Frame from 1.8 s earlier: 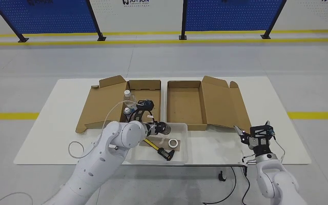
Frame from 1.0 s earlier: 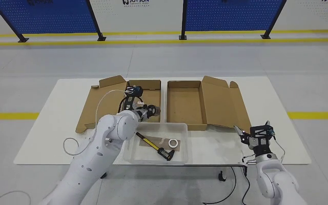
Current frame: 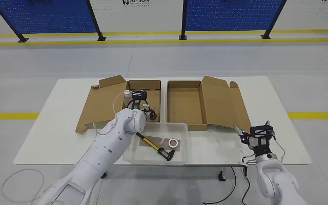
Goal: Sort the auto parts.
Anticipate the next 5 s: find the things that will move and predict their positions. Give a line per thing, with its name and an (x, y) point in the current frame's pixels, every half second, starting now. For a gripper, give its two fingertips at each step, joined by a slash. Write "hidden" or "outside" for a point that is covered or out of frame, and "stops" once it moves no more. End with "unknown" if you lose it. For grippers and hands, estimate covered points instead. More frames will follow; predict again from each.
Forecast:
robot's left gripper: (147, 114)/(148, 114) (145, 114)/(149, 114) (140, 106)/(157, 108) (119, 97)/(147, 97) (85, 103)/(116, 101) (73, 106)/(107, 106) stops
robot's right gripper: (238, 125)/(272, 123) (238, 125)/(272, 123) (238, 125)/(272, 123) (238, 125)/(272, 123) (238, 125)/(272, 123) (238, 125)/(272, 123) (232, 122)/(265, 118) (192, 112)/(220, 102) (174, 113)/(200, 106) (174, 113)/(200, 106) (156, 125)/(181, 112)

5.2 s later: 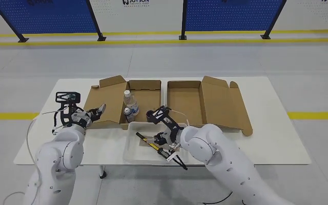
robot's right gripper: (148, 139)/(172, 122) (148, 155)/(168, 137) (151, 157)/(169, 142) (152, 156)/(165, 143) (154, 155)/(167, 142) (157, 149)/(166, 142) (157, 154)/(167, 144) (158, 155)/(167, 147) (161, 151)/(166, 147) (160, 146)/(165, 141) (161, 144)/(167, 140)

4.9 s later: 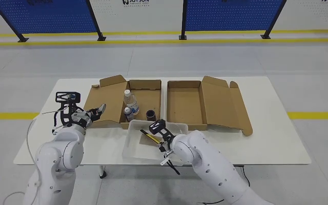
black and yellow caliper: (160, 143) (159, 144) (155, 146) (153, 148) (154, 147) (156, 147) (156, 147) stops
robot's right gripper: (161, 144)/(167, 141) (160, 141)/(166, 139) (159, 139)/(165, 137) (163, 133)/(163, 133) (162, 136)/(167, 134) (156, 147)/(166, 138) (158, 152)/(170, 138) (157, 154)/(168, 137) (159, 151)/(167, 140) (160, 152)/(167, 141) (161, 152)/(165, 145)

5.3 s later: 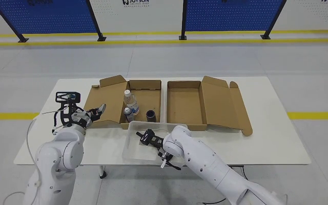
black and yellow caliper: (158, 145) (157, 143) (158, 143) (159, 143) (158, 143) (158, 142) (157, 140) (156, 141) (152, 151) (155, 149) (155, 149)
robot's right gripper: (161, 152)/(165, 146) (159, 148)/(164, 142) (160, 147)/(165, 143) (159, 146)/(165, 143) (156, 144)/(163, 141) (156, 142)/(163, 139) (156, 139)/(163, 137) (157, 137)/(163, 135) (161, 133)/(161, 133) (164, 132)/(164, 131) (156, 148)/(171, 134)

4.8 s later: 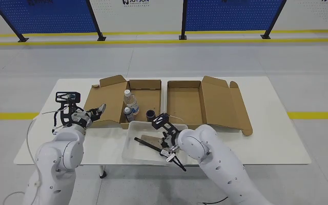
black and yellow caliper: (155, 149) (155, 149) (155, 149) (155, 149) (156, 148) (156, 143) (165, 127) (180, 107) (185, 102) (182, 109) (181, 112)
robot's right gripper: (160, 141)/(167, 136) (151, 156)/(168, 135) (156, 155)/(166, 143) (159, 156)/(168, 146) (160, 156)/(168, 146) (160, 148)/(163, 143) (164, 139)/(169, 135) (183, 111)/(189, 110) (187, 109)/(193, 108) (183, 105)/(194, 103) (165, 113)/(179, 105)

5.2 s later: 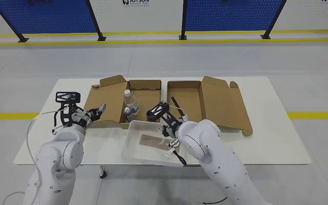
white tape roll: (174, 143) hidden hidden hidden (169, 145) hidden hidden hidden hidden (163, 146) (163, 146)
robot's right gripper: (161, 127)/(173, 118) (165, 144)/(176, 136) (163, 145)/(173, 137) (155, 147)/(165, 139) (161, 138)/(171, 131) (163, 140)/(172, 133) (155, 147)/(165, 139) (158, 147)/(168, 139) (153, 146)/(164, 139) (163, 143)/(172, 137) (163, 145)/(171, 139)

